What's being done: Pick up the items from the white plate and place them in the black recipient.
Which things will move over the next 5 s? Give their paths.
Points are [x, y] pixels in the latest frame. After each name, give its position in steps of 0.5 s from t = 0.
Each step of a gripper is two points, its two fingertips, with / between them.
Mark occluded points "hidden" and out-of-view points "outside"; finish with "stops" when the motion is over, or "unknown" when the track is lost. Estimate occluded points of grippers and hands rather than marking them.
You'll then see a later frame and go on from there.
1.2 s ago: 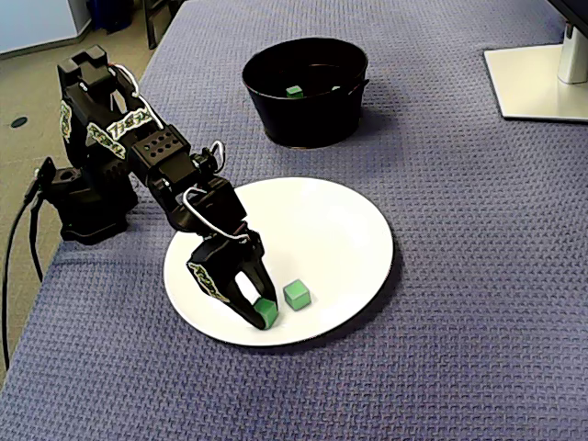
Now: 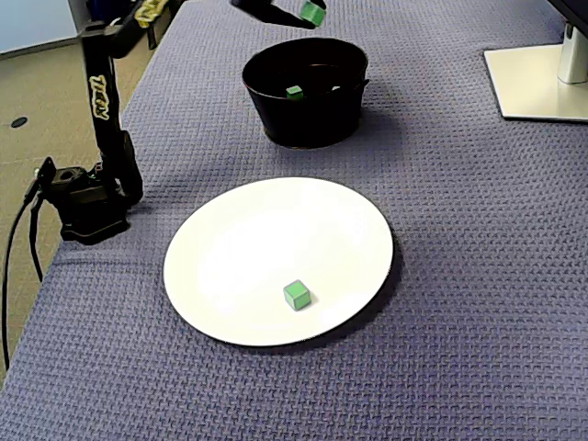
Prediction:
small green cube: [312, 13] [305, 56] [298, 99] stops
small green cube: [297, 295] [297, 295] [297, 295] [297, 295] [297, 295] [295, 296] [293, 297] [290, 257] [284, 155] hidden [290, 70]
gripper: [316, 30]/[318, 27] [311, 87]/[319, 75] [298, 83]/[325, 51] [246, 253]/[289, 231] [270, 298]/[308, 281] [279, 317]/[309, 303] [281, 316]/[302, 306] [283, 315]/[287, 314] [281, 175]/[284, 172] outside [298, 80]/[298, 77]

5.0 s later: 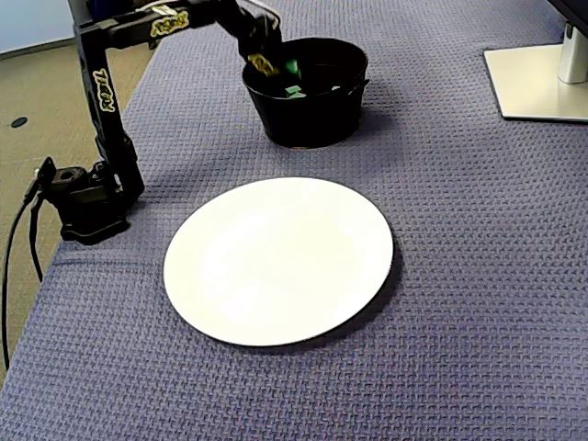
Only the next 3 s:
small green cube: [290, 70] [280, 98] hidden hidden hidden hidden hidden
gripper: [298, 80]/[298, 77] [292, 70]/[294, 51] [251, 108]/[255, 93] [233, 180]/[237, 172] [212, 201]/[213, 198] [185, 205]/[185, 204] [184, 206]/[184, 205]

